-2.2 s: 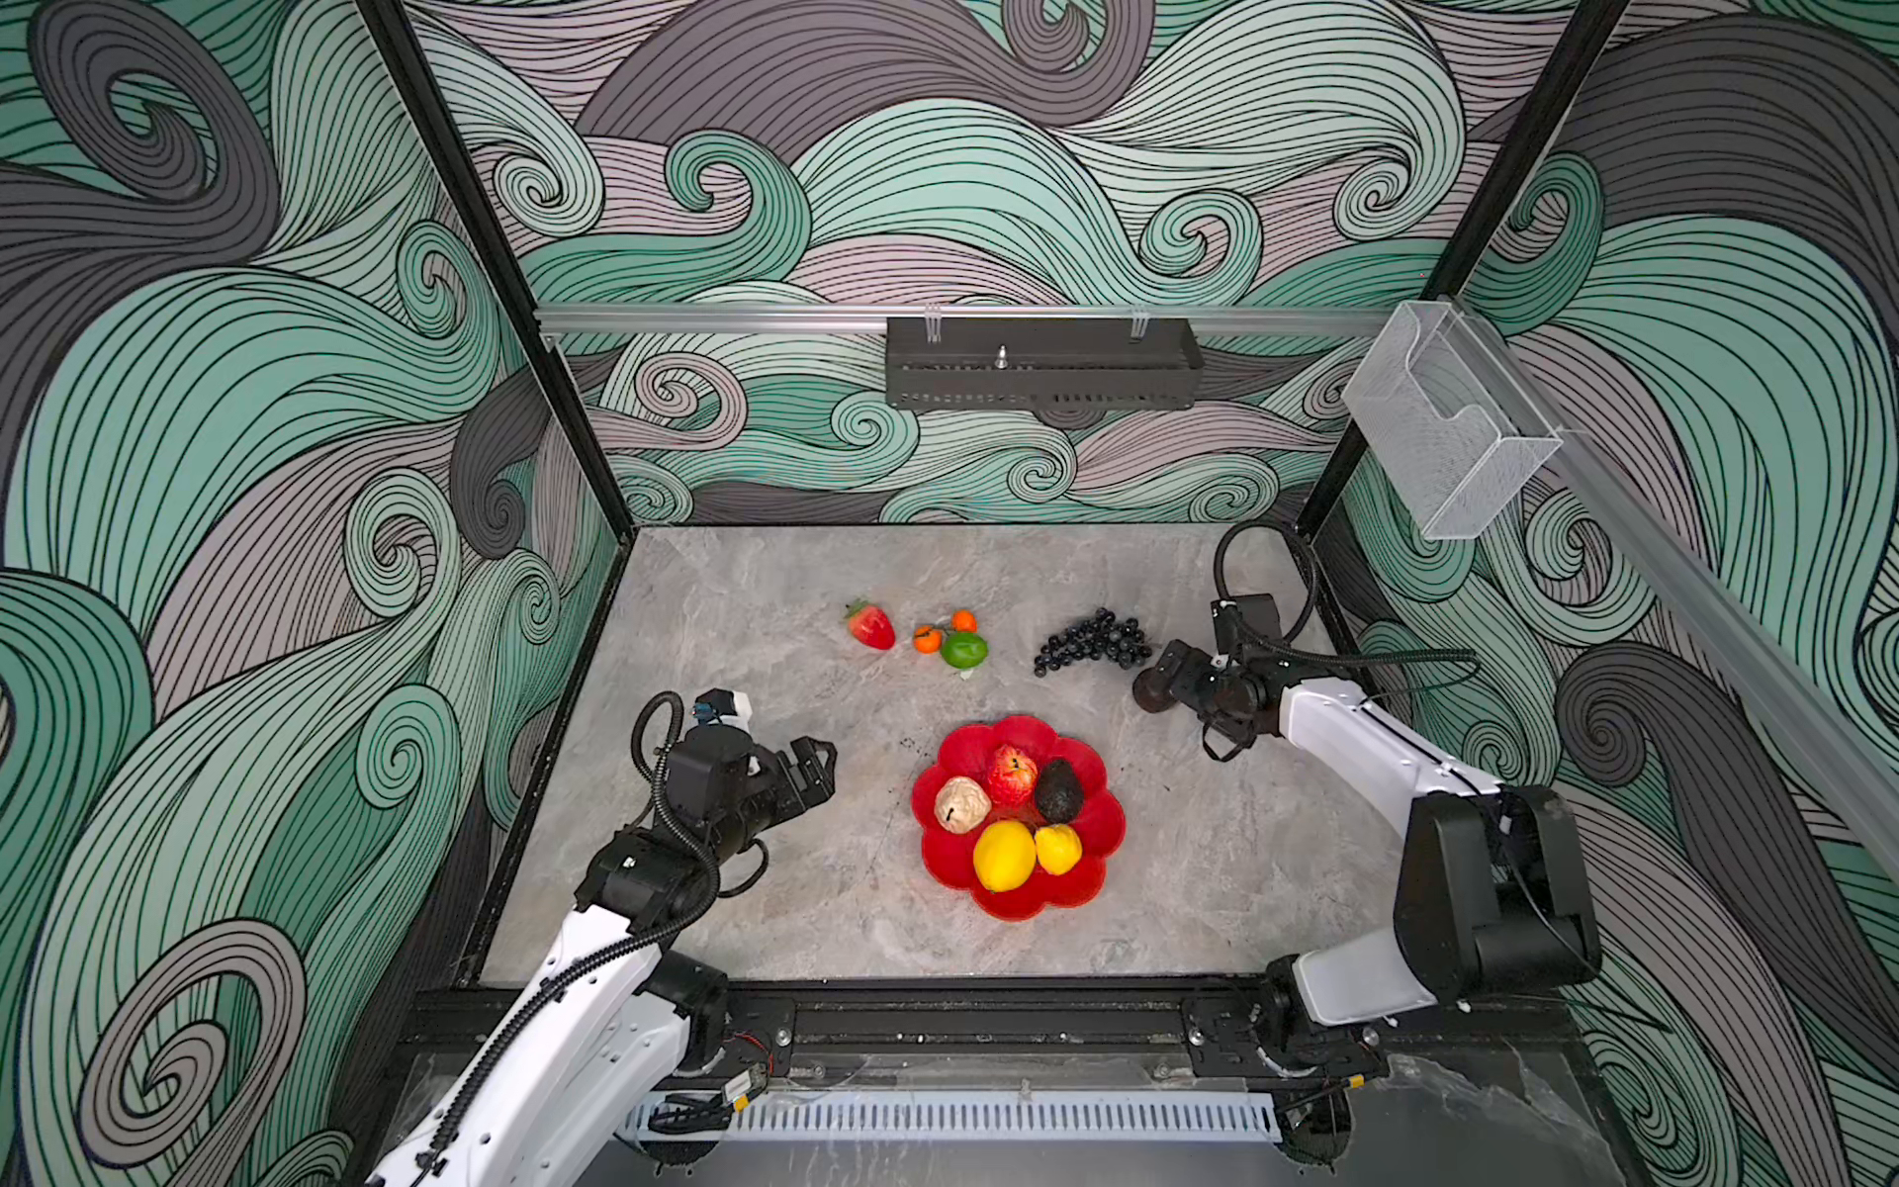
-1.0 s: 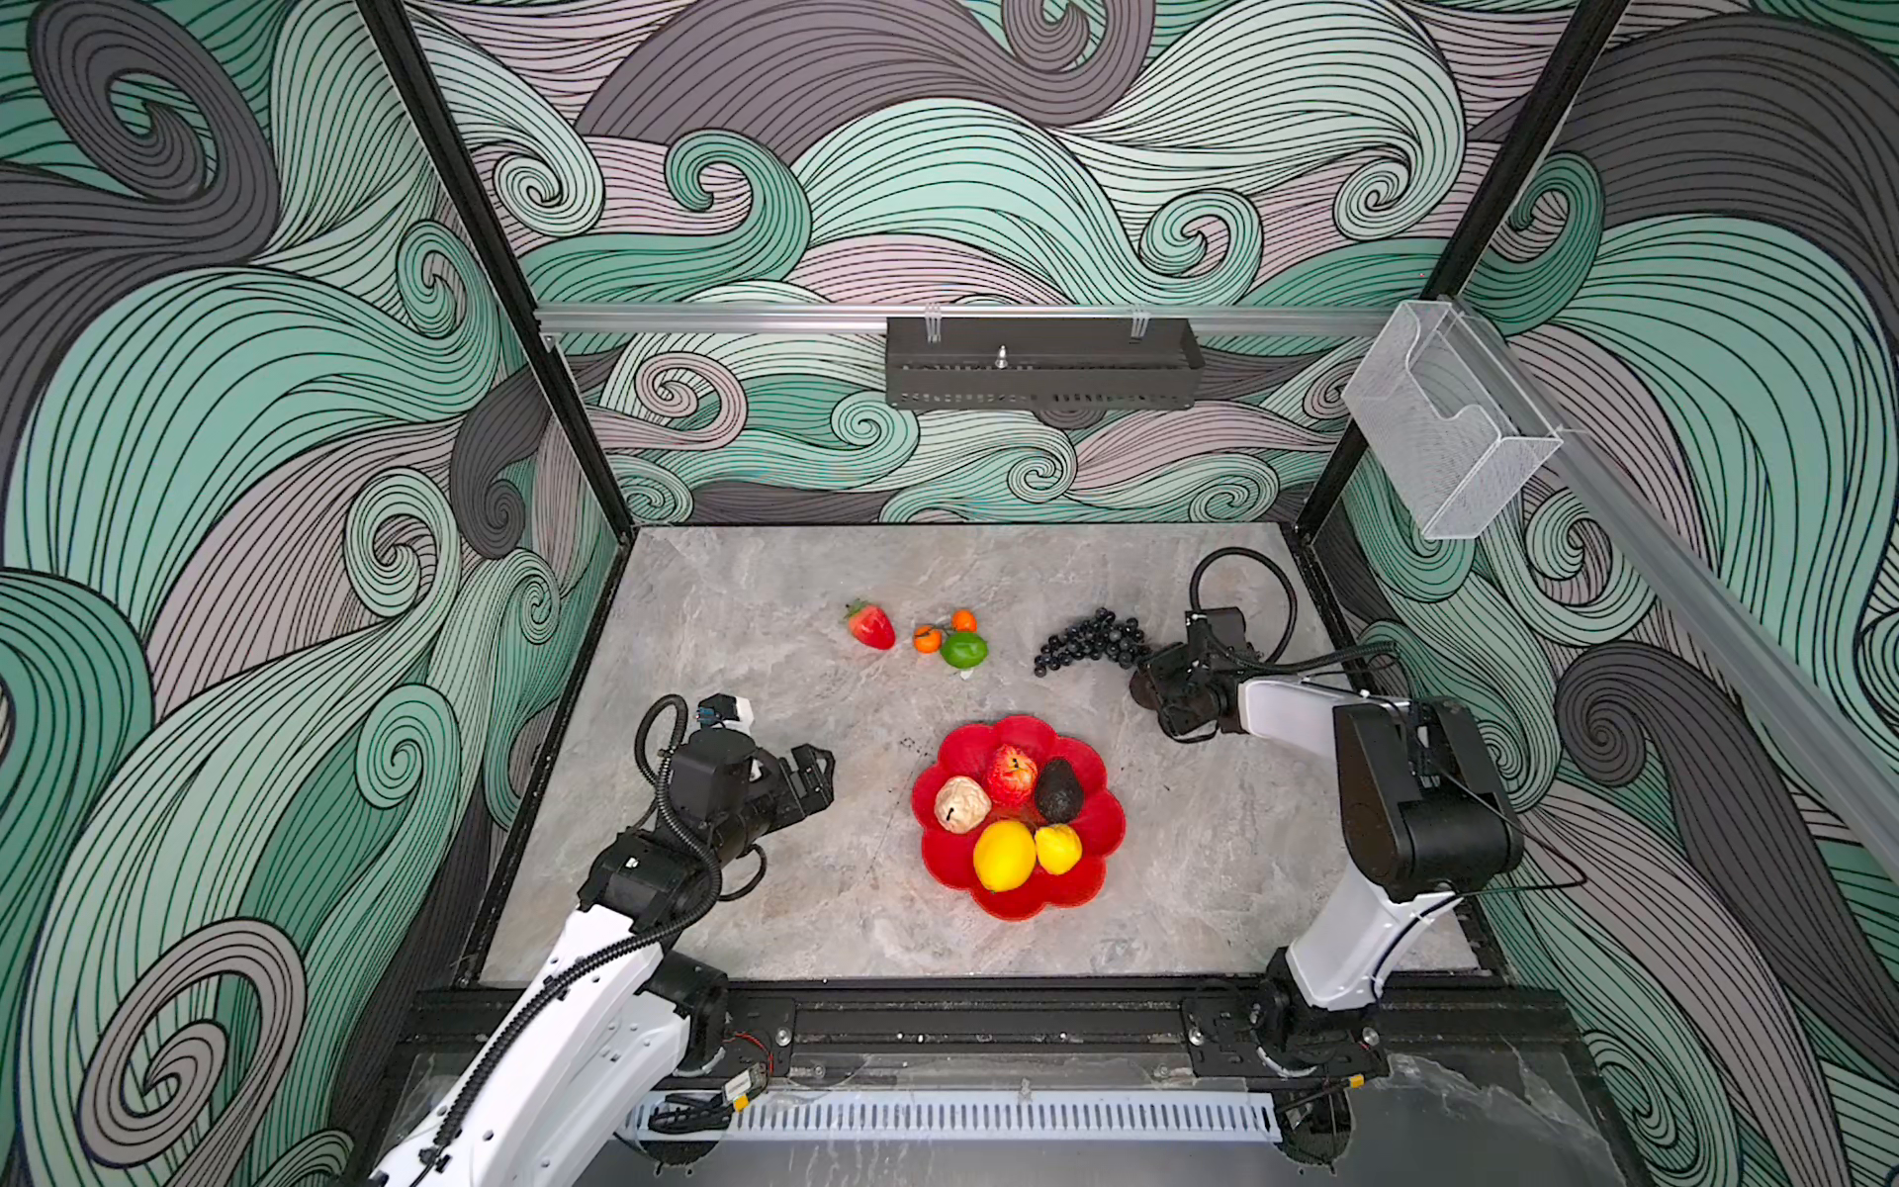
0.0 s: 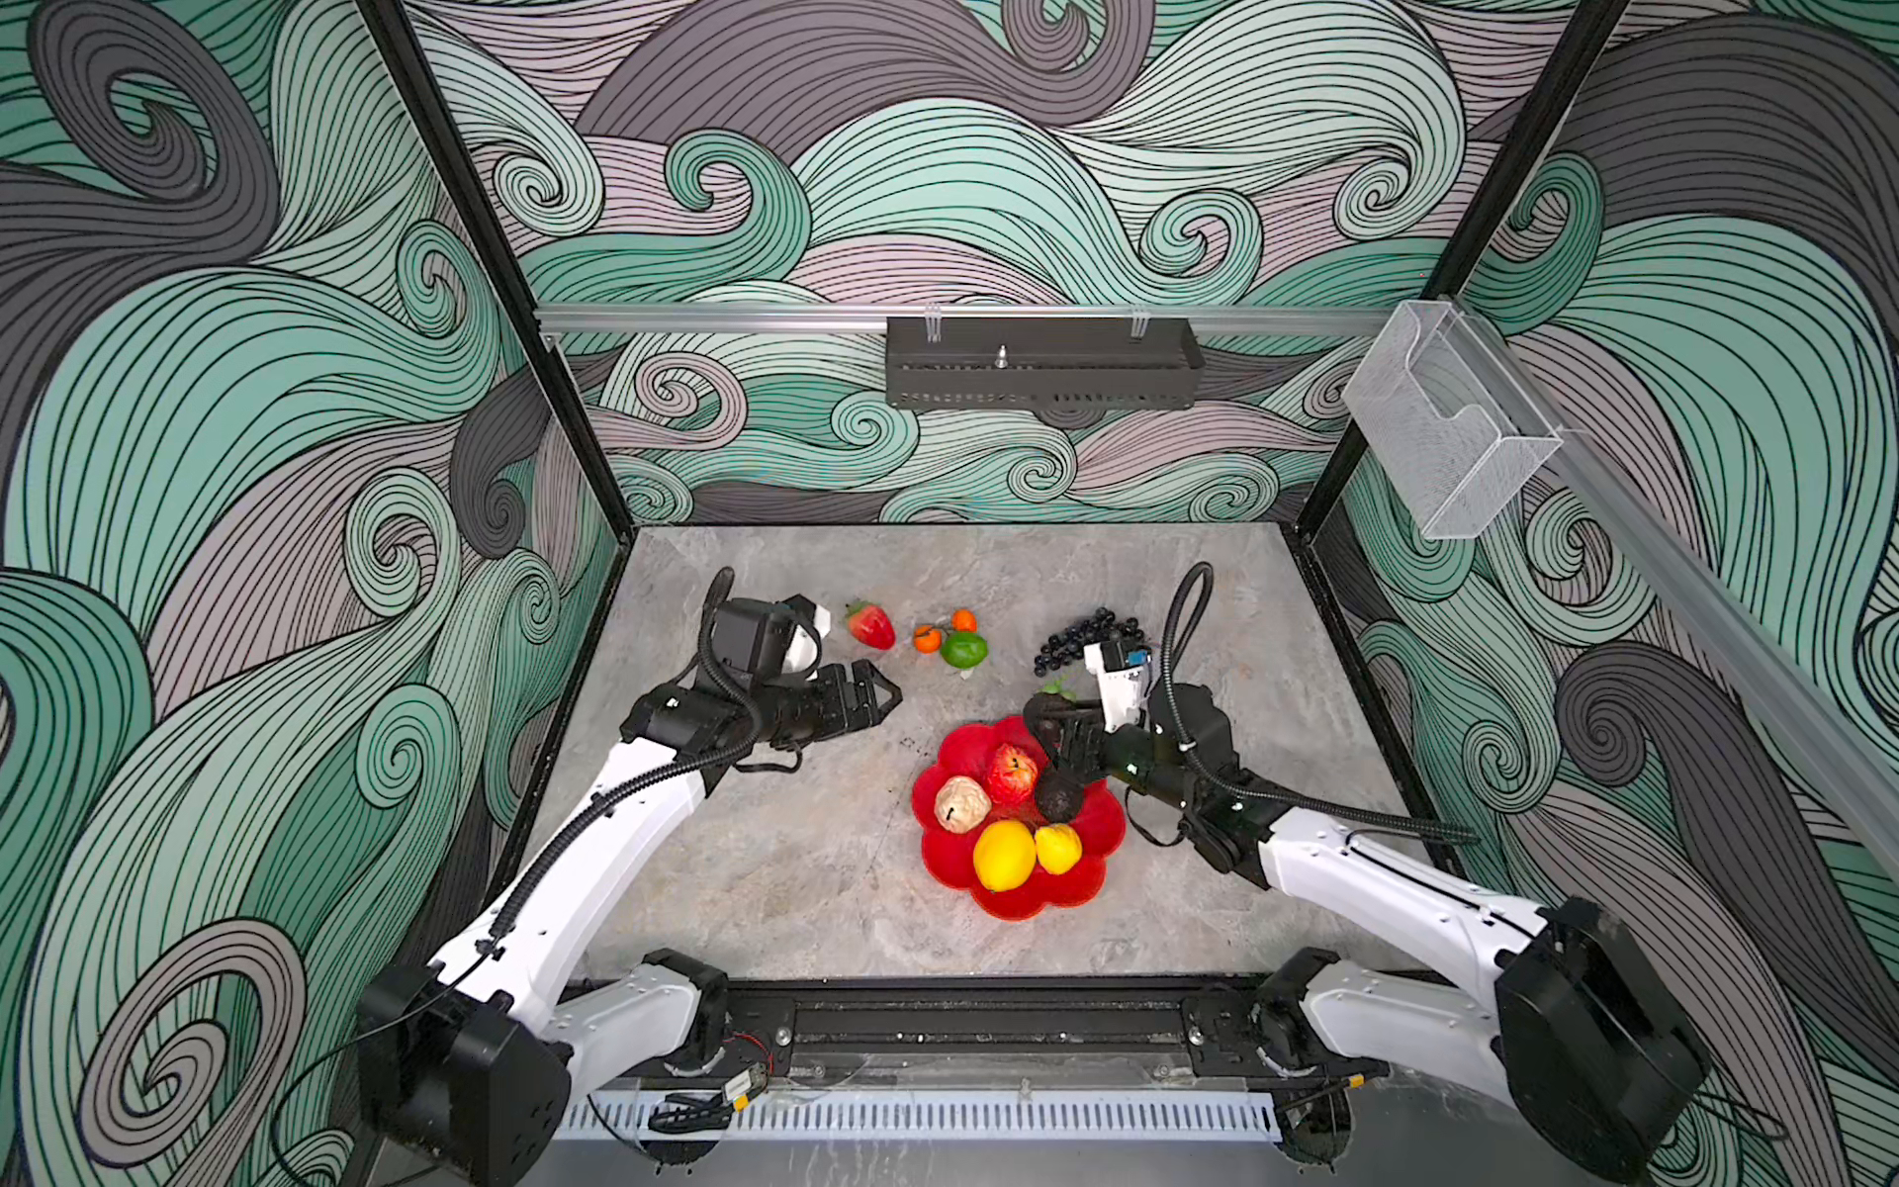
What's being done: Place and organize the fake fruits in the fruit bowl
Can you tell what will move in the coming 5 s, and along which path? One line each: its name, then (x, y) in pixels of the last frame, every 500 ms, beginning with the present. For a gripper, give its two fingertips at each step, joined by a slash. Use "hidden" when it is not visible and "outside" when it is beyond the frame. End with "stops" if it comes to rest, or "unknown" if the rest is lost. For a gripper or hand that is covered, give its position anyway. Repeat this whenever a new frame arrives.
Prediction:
dark purple mangosteen: (1047, 715) (997, 757) (972, 786) (967, 792) (967, 791) (967, 786) (967, 781) (967, 762) stops
robot's left gripper: (843, 716)/(900, 697) (911, 725)/(952, 721) (948, 732)/(976, 732) (957, 749)/(978, 749) (962, 754)/(972, 754) (962, 753)/(967, 753) (959, 748)/(965, 749) (969, 721)/(974, 722) (978, 717)/(984, 719) (968, 732)/(976, 735) (957, 728)/(984, 738)
robot's right gripper: (1028, 715)/(1059, 706) (974, 768)/(1001, 738) (948, 805)/(973, 766) (947, 807)/(972, 768) (948, 805)/(974, 766) (947, 806)/(992, 750) (1018, 796)/(1078, 746) (1090, 806)/(1155, 779) stops

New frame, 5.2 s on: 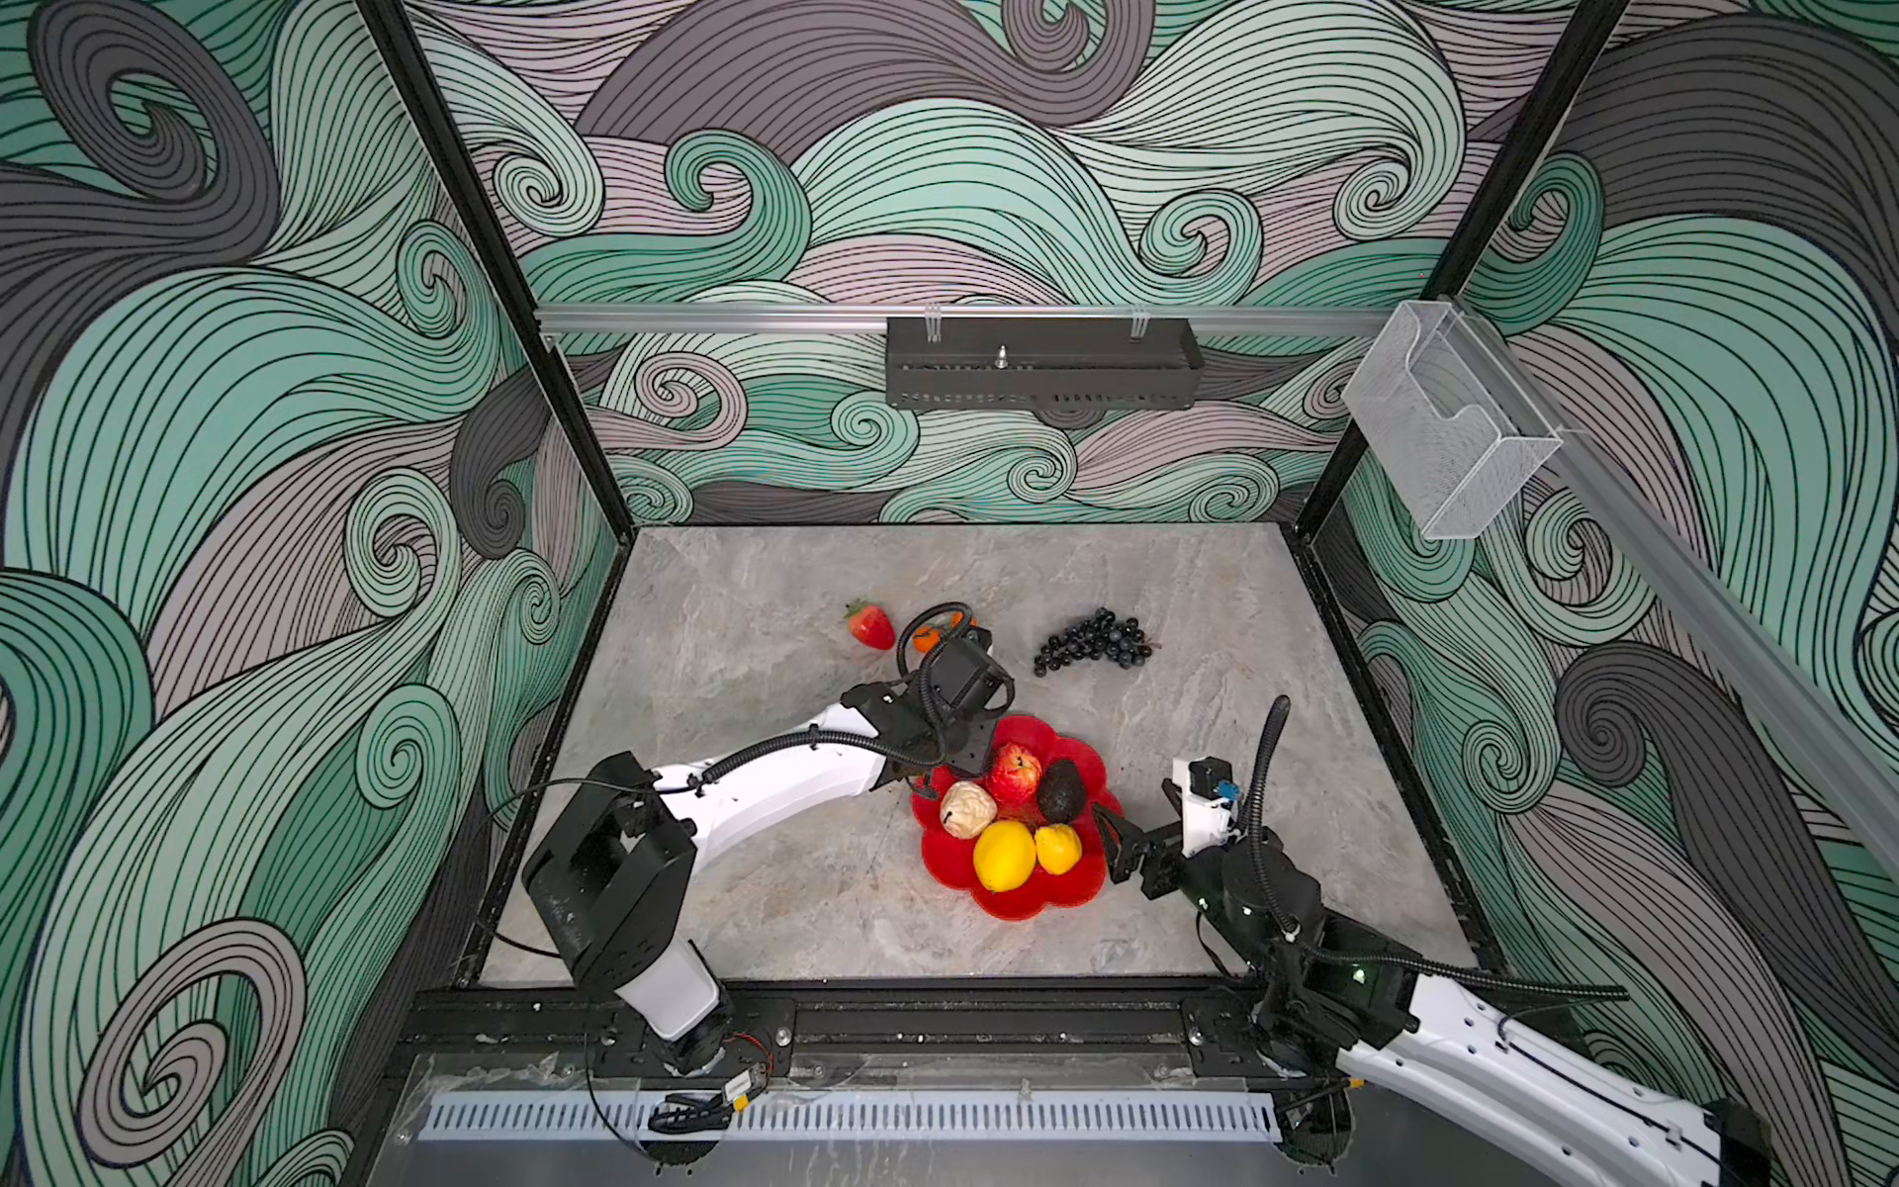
green lime: hidden hidden (964, 650) (964, 650) (969, 652) (968, 653) (966, 660) (964, 665) (980, 688) (1015, 739) (1038, 781)
robot's left gripper: (950, 719)/(984, 732) (928, 652)/(978, 661) (915, 634)/(976, 636) (947, 639)/(1005, 644) (959, 649)/(1008, 654) (962, 653)/(1006, 658) (964, 658)/(999, 661) (952, 665)/(988, 666) (951, 689)/(987, 694) (1000, 730)/(1030, 757) (1034, 762)/(1056, 804)
robot's right gripper: (1093, 806)/(1160, 784) (1116, 794)/(1188, 782) (1125, 813)/(1192, 807) (1127, 822)/(1192, 820) (1127, 826)/(1192, 823) (1127, 825)/(1192, 823) (1124, 827)/(1190, 825) (1120, 826)/(1185, 823) (1110, 825)/(1172, 820) (1101, 812)/(1158, 802) (1078, 809)/(1128, 795)

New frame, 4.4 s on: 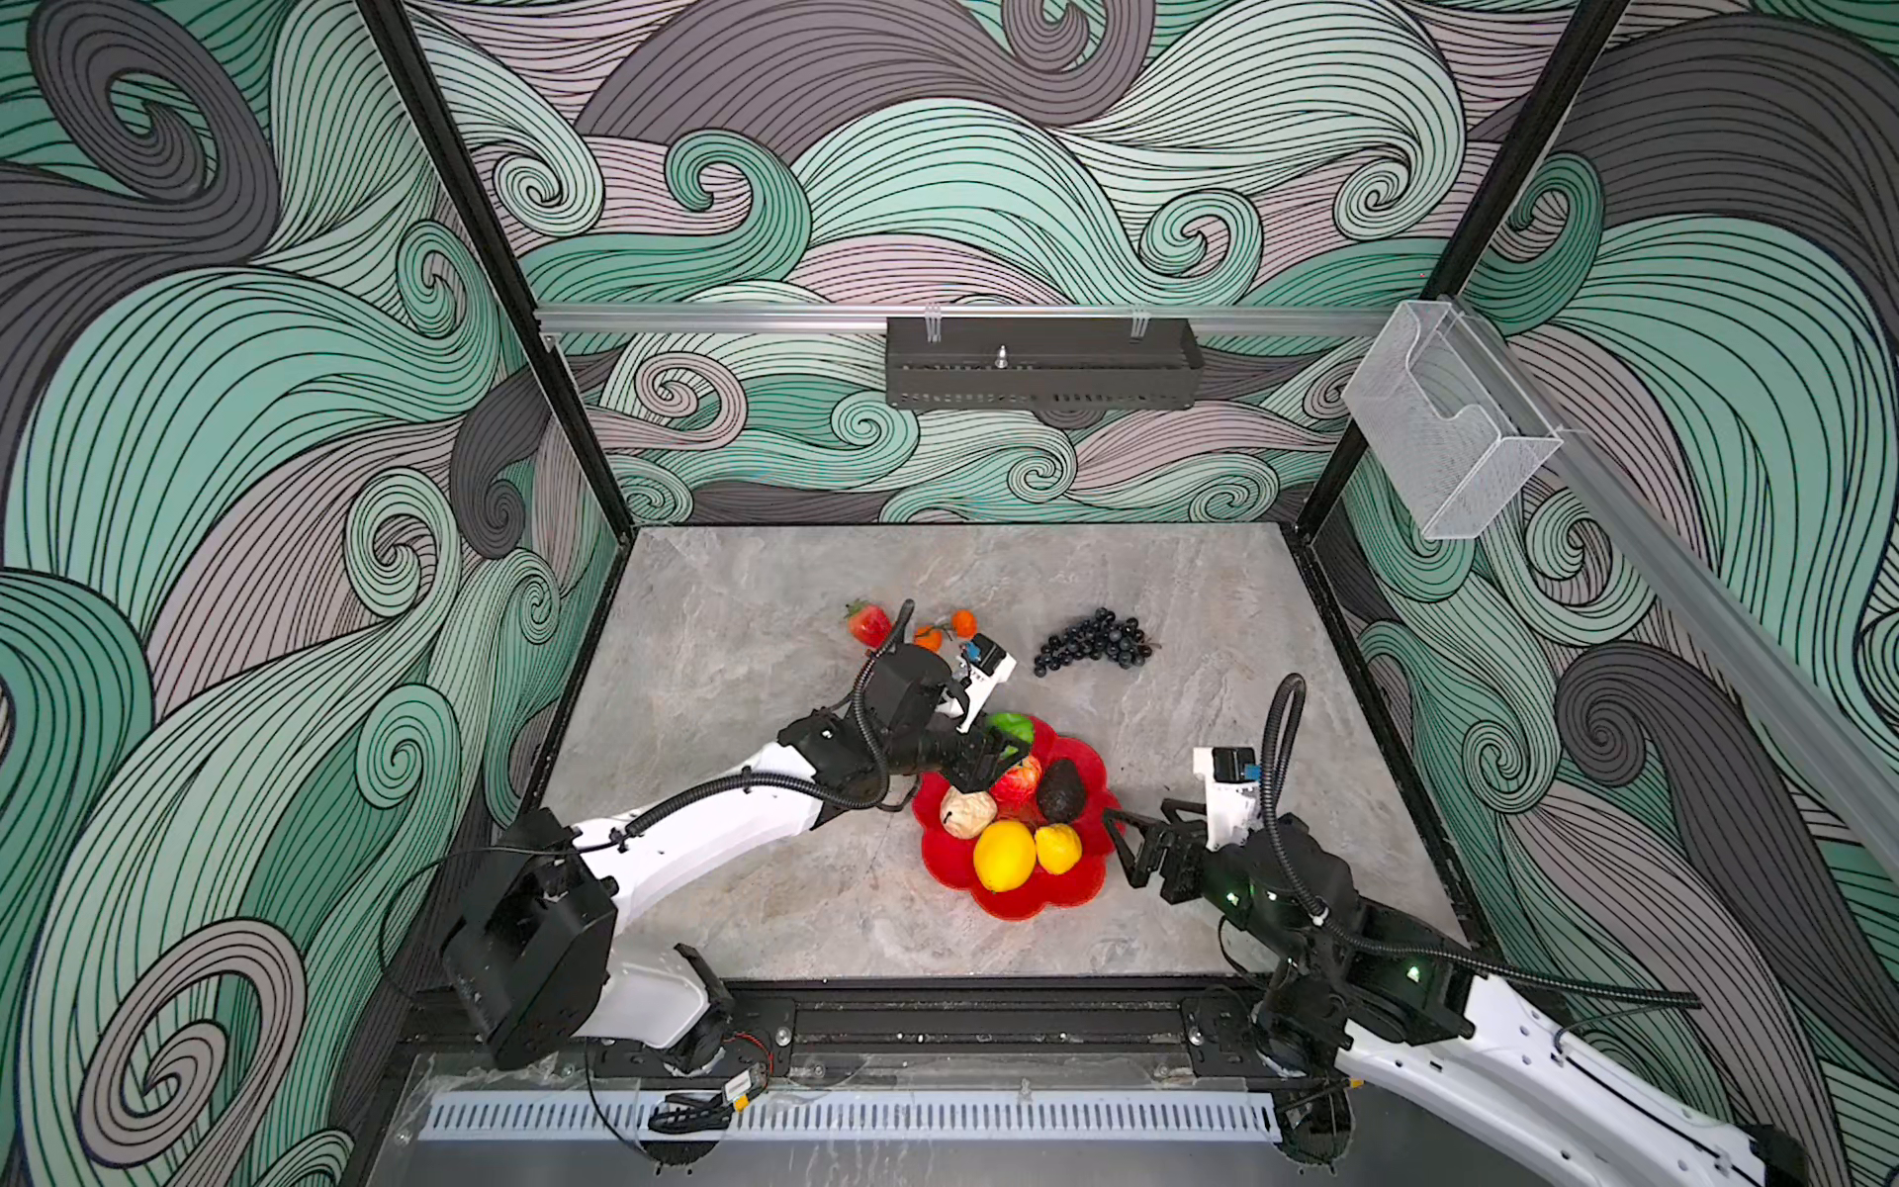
green lime: (1012, 733) (1035, 776) (1053, 807) (1060, 821) (1060, 825) (1064, 819) (1055, 824) (1006, 859) (974, 868) (962, 868) (958, 864)
robot's left gripper: (994, 725)/(1025, 749) (1031, 756)/(1053, 797) (1047, 777)/(1063, 824) (1059, 791)/(1072, 841) (1060, 790)/(1073, 847) (982, 752)/(1031, 829) (861, 737)/(938, 765) (810, 748)/(891, 757) (777, 764)/(856, 766) stops
robot's right gripper: (1104, 814)/(1161, 806) (1082, 810)/(1132, 796) (1053, 813)/(1093, 801) (1047, 815)/(1075, 807) (1046, 817)/(1066, 812) (1071, 812)/(1095, 804) (1048, 825)/(1072, 815) (999, 869)/(1021, 852) (959, 877)/(983, 859) stops

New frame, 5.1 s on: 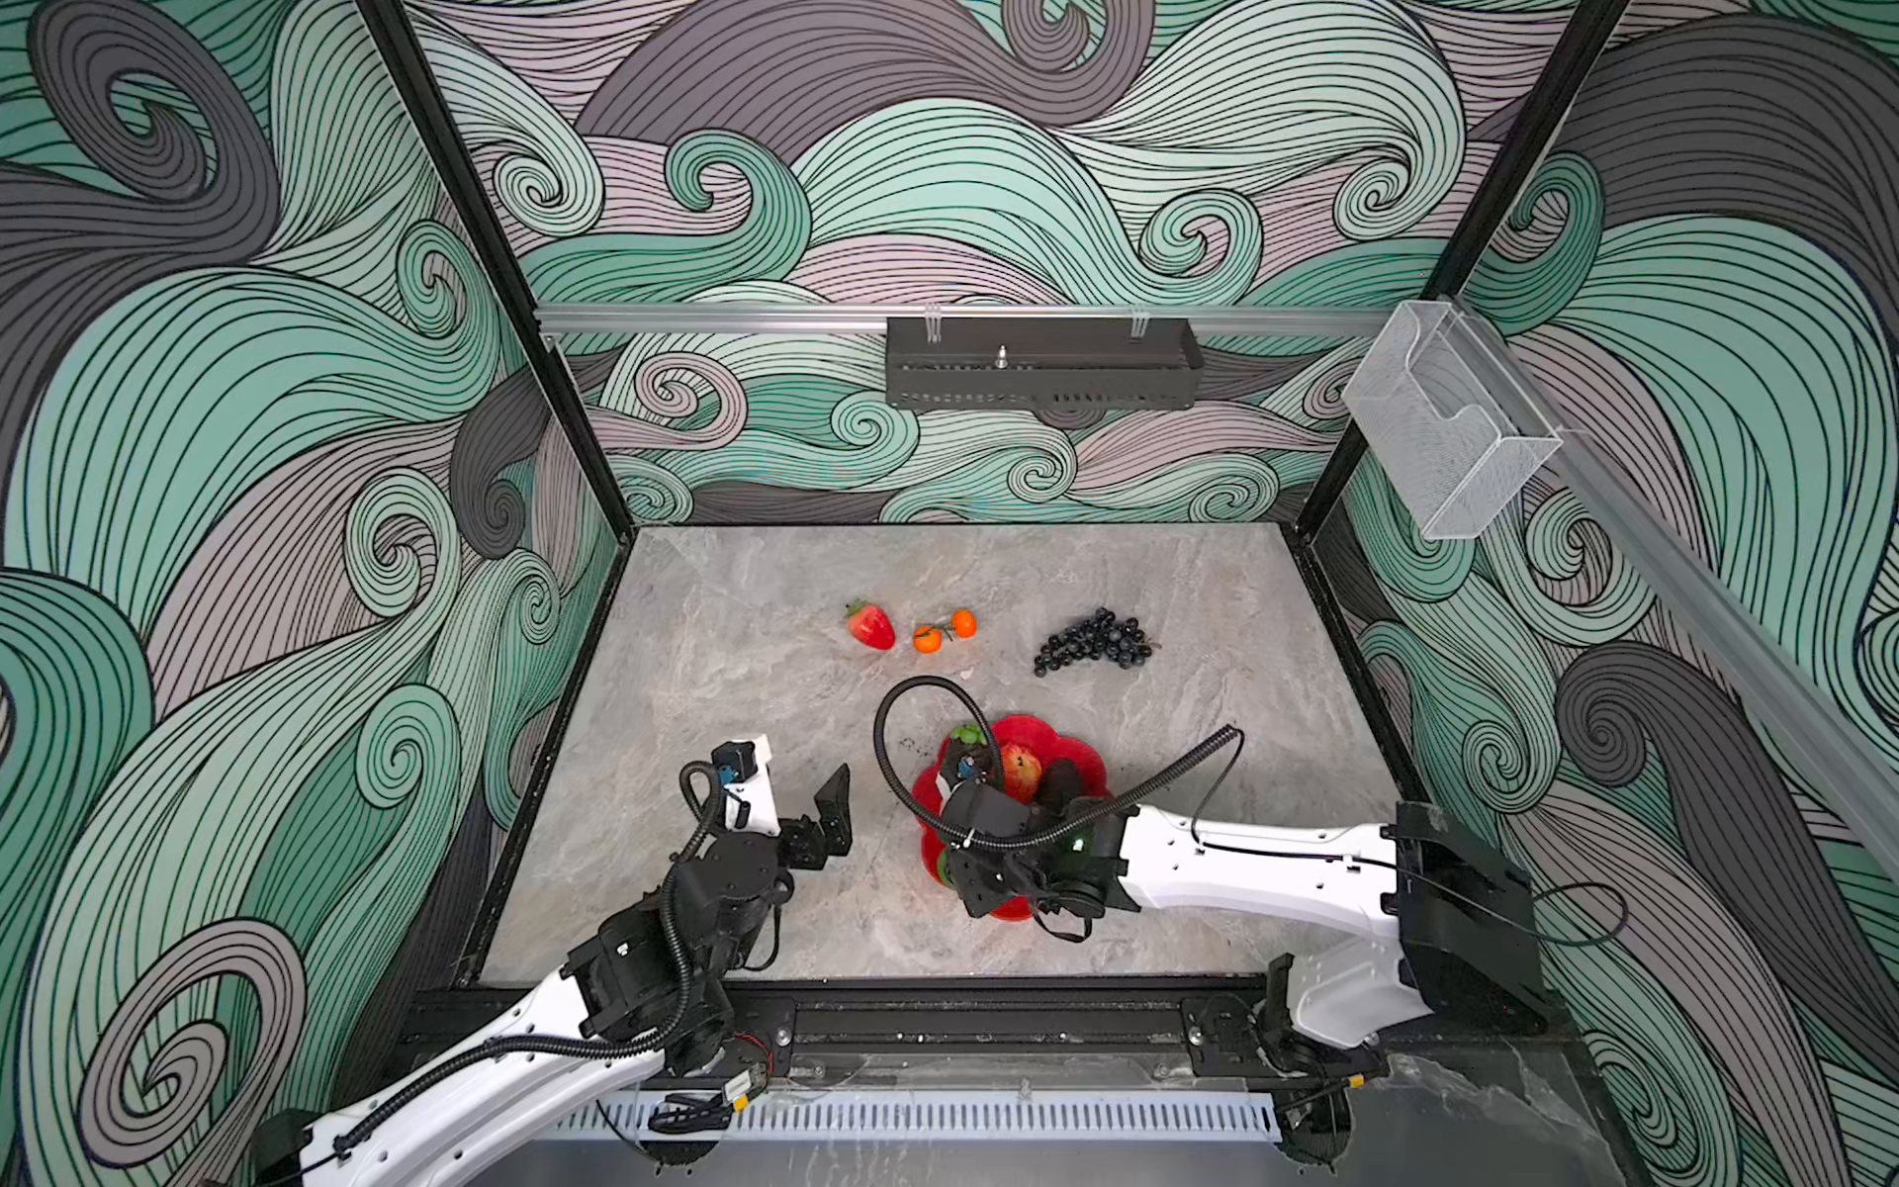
robot's left gripper: (772, 768)/(849, 769) (772, 768)/(849, 770) (772, 768)/(849, 769) (781, 751)/(859, 749) (838, 675)/(911, 668) (885, 622)/(937, 631) (903, 625)/(938, 641) (914, 627)/(938, 640) (921, 631)/(935, 639) stops
robot's right gripper: (950, 872)/(977, 857) (942, 870)/(974, 852) (939, 873)/(980, 850) (956, 861)/(1003, 832) (1046, 819)/(1100, 788) (1080, 845)/(1137, 816) (1081, 856)/(1137, 821) (1072, 857)/(1128, 820) (1072, 858)/(1129, 820) (1070, 858)/(1128, 820) (1092, 838)/(1156, 810)

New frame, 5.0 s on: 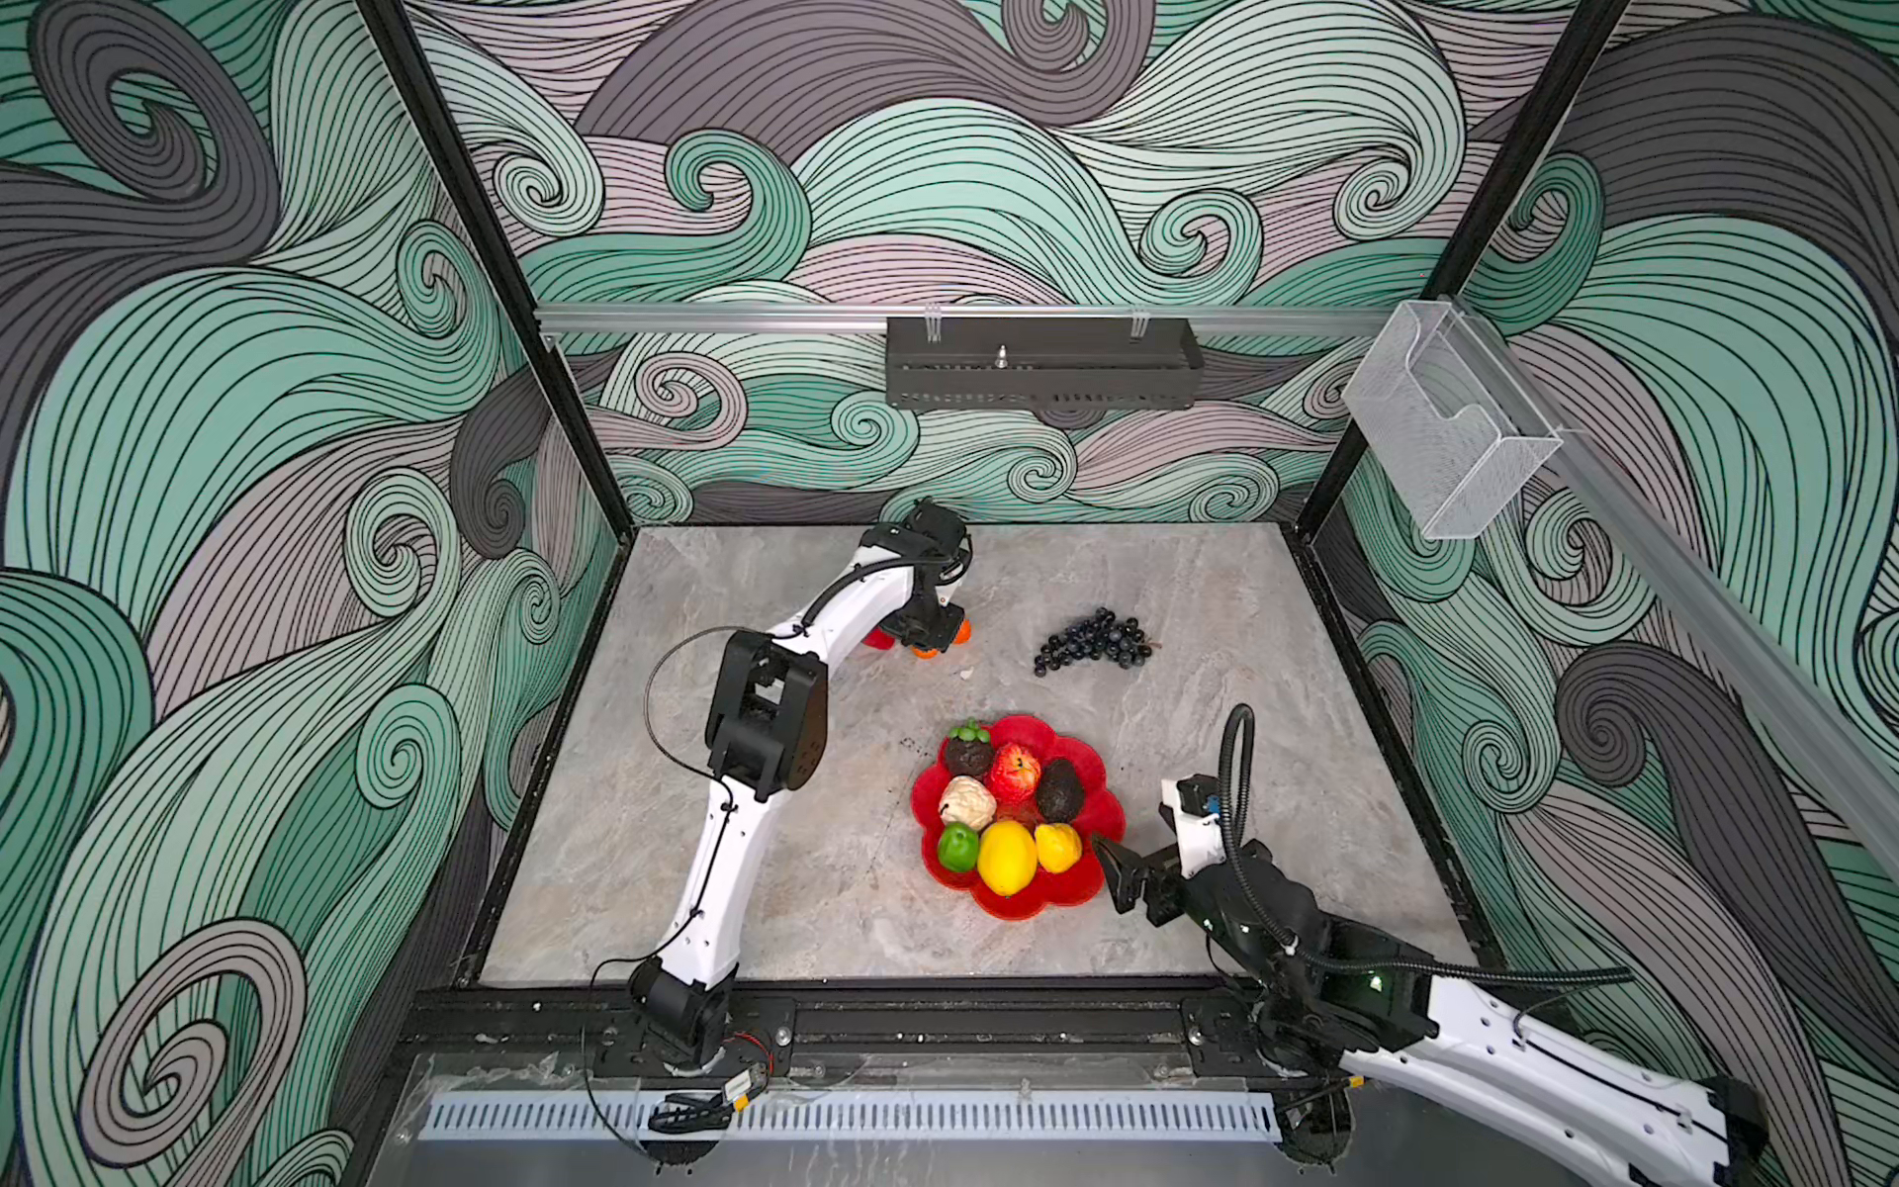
pair of small oranges: (941, 638) (935, 635) (992, 695) (1039, 765) (1051, 810) (1044, 803) (1037, 796) stops
robot's left gripper: (930, 644)/(932, 645) (925, 644)/(928, 645) (966, 678)/(969, 679) (1022, 772)/(1025, 774) (1031, 828)/(1035, 830) (1016, 807)/(1018, 809) (1012, 795)/(1015, 796) (1011, 798)/(1022, 805) (1006, 790)/(1026, 802) (889, 641)/(944, 636) (844, 639)/(896, 613)
robot's right gripper: (1092, 838)/(1157, 809) (1119, 829)/(1187, 815) (1134, 825)/(1205, 812) (1152, 818)/(1222, 810) (1169, 812)/(1241, 810) (1166, 816)/(1238, 815) (1166, 816)/(1237, 815) (1166, 816)/(1237, 815) (1166, 816)/(1236, 815) (1162, 816)/(1233, 813) (1143, 820)/(1217, 806)

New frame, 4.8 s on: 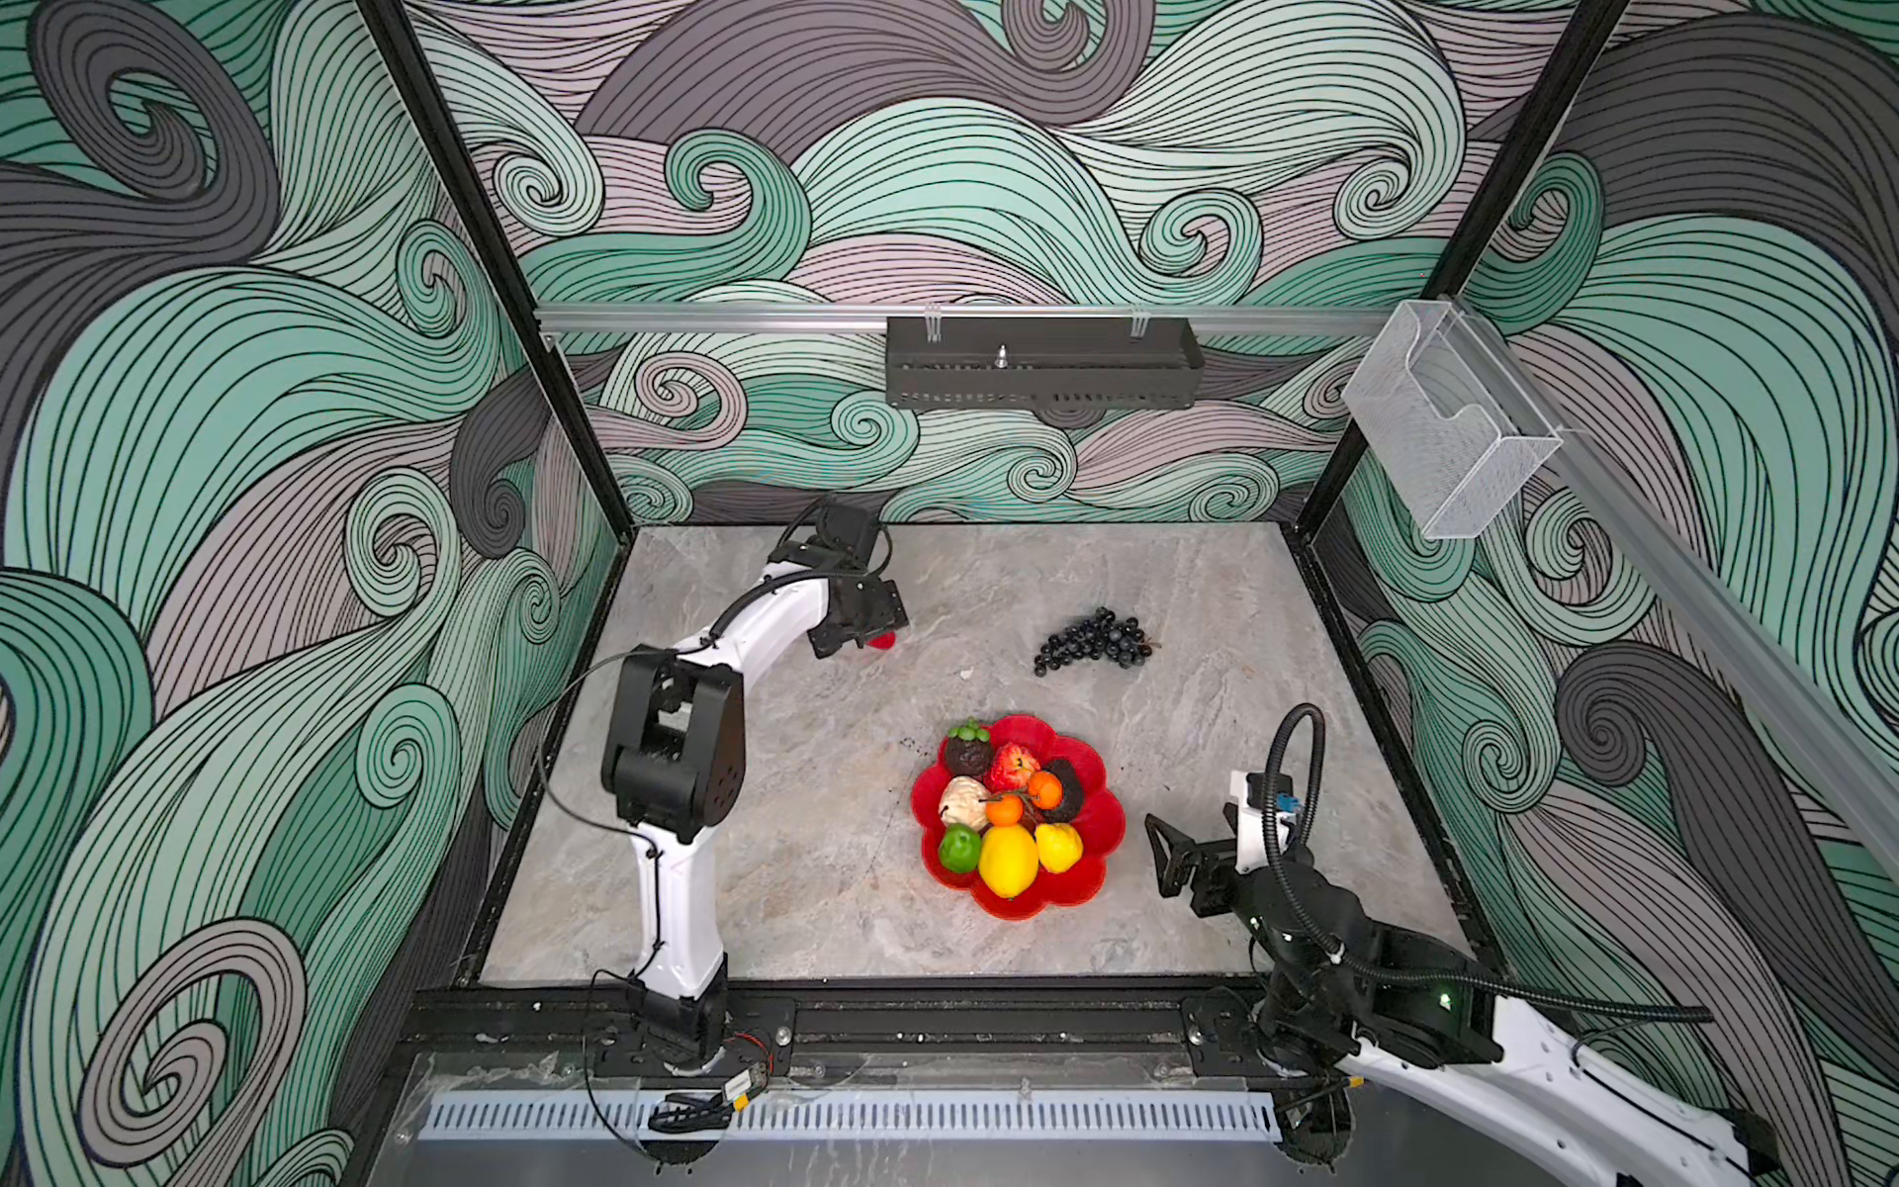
red strawberry: (869, 623) (868, 625) (867, 628) (864, 630) (894, 648) (979, 711) (1019, 777) (1048, 829) (1051, 835) (1053, 837) (1068, 824)
robot's left gripper: (843, 643)/(898, 621) (847, 634)/(896, 608) (852, 639)/(886, 622) (848, 646)/(882, 632) (859, 633)/(899, 633) (973, 700)/(1002, 734) (1038, 779)/(1053, 830) (1049, 801)/(1059, 854) (1052, 809)/(1062, 863) (1054, 814)/(1063, 867) (1030, 781)/(1056, 863)
robot's right gripper: (1149, 820)/(1223, 809) (1139, 821)/(1211, 806) (1133, 823)/(1205, 807) (1133, 823)/(1204, 809) (1130, 828)/(1203, 812) (1120, 793)/(1180, 775) (1088, 784)/(1123, 768) (1067, 788)/(1085, 780) (1057, 800)/(1069, 796) stops

